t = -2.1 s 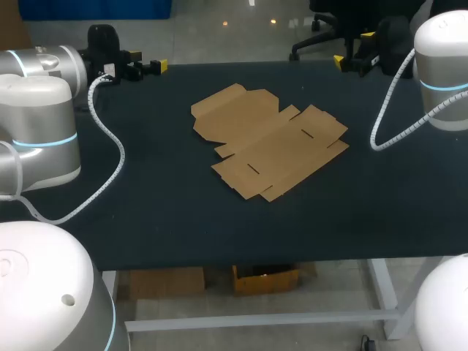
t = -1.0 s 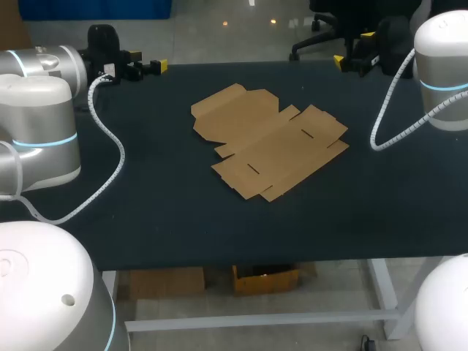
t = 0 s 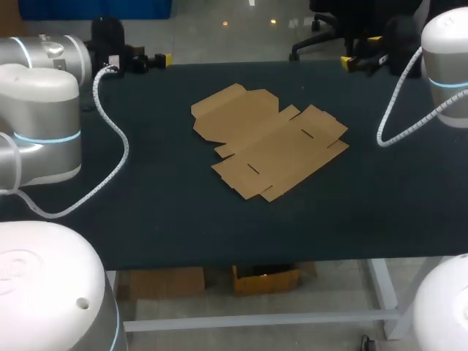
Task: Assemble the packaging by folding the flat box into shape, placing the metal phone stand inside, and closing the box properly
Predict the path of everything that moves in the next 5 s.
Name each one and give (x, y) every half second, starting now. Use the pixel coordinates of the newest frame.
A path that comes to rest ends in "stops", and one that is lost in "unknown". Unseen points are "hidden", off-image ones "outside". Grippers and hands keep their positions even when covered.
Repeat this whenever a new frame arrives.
robot's left gripper: (152, 54) (159, 57) (165, 70) (168, 74) (168, 73) (174, 80) (178, 91) (180, 102) (181, 109) (179, 115) (180, 114)
robot's right gripper: (361, 51) (374, 53) (381, 64) (389, 70) (388, 70) (390, 76) (383, 83) (381, 91) (374, 95) (367, 102) (367, 101)

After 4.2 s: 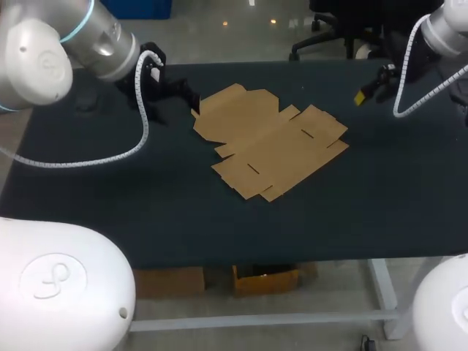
robot's left gripper: (179, 112) (180, 114) (183, 114) (188, 120) (188, 125) (189, 127) (190, 128) (190, 129) stops
robot's right gripper: (372, 99) (366, 101) (364, 100) (355, 106) (345, 109) (341, 116) (337, 121) (335, 124) (334, 124) (338, 124) (338, 126)

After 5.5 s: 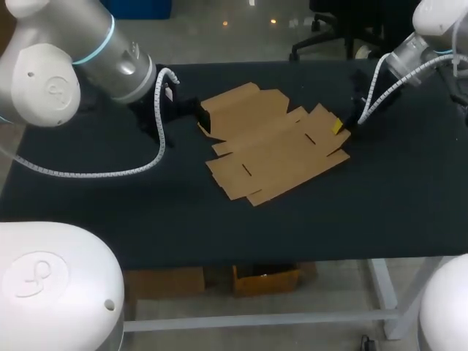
flat brown cardboard box: (271, 144) (269, 145) (267, 146) (265, 146) (263, 149) (260, 156) stops
robot's left gripper: (188, 133) (186, 134) (184, 135) (184, 135) (185, 140) (184, 144) (184, 146) (184, 146) (180, 151) stops
robot's right gripper: (339, 130) (339, 135) (340, 140) (340, 140) (334, 155) (332, 158) (339, 171) (352, 156) (350, 147) (342, 150) (332, 148)

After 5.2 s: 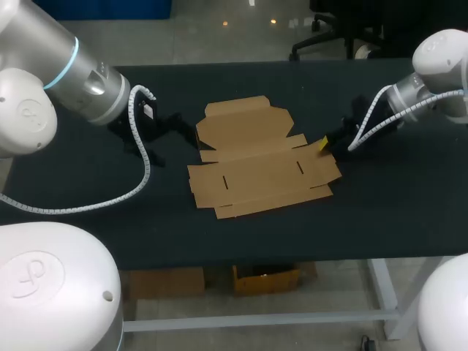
flat brown cardboard box: (260, 159) (259, 160) (259, 166) (261, 170) (263, 172) (264, 174) stops
robot's right gripper: (329, 150) (325, 153) (325, 160) (329, 167) (333, 172) (335, 175) (335, 179) (334, 178) (334, 179) (339, 181) (355, 173)

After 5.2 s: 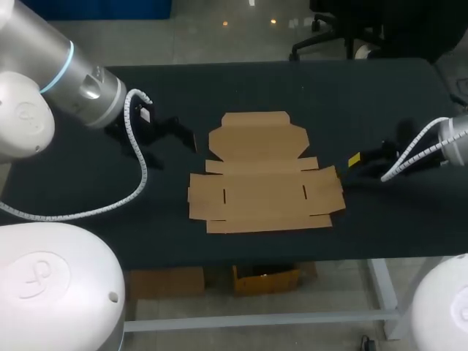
robot's left gripper: (175, 153) (172, 149) (169, 146) (169, 145) (169, 145) (169, 145) (170, 145) (175, 144) (178, 149) (182, 155) (183, 157)
robot's right gripper: (359, 169) (370, 155) (371, 142) (369, 140) (374, 141) (374, 141) (367, 149) (363, 154) (361, 155) (355, 151) (351, 149)

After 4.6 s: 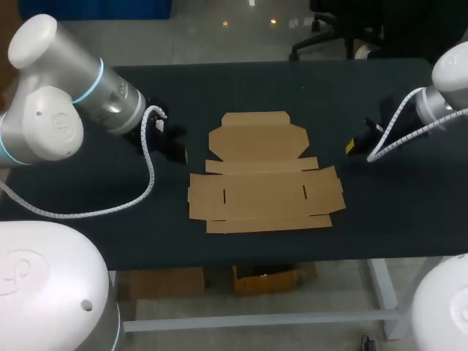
robot's left gripper: (182, 157) (183, 157) (186, 157) (191, 157) (191, 157) (192, 157) (192, 158) (195, 160) (197, 162) stops
robot's right gripper: (353, 151) (351, 149) (338, 145) (335, 147) (335, 152) (334, 156) (332, 158) (331, 159) (329, 159) (326, 160) (324, 161)

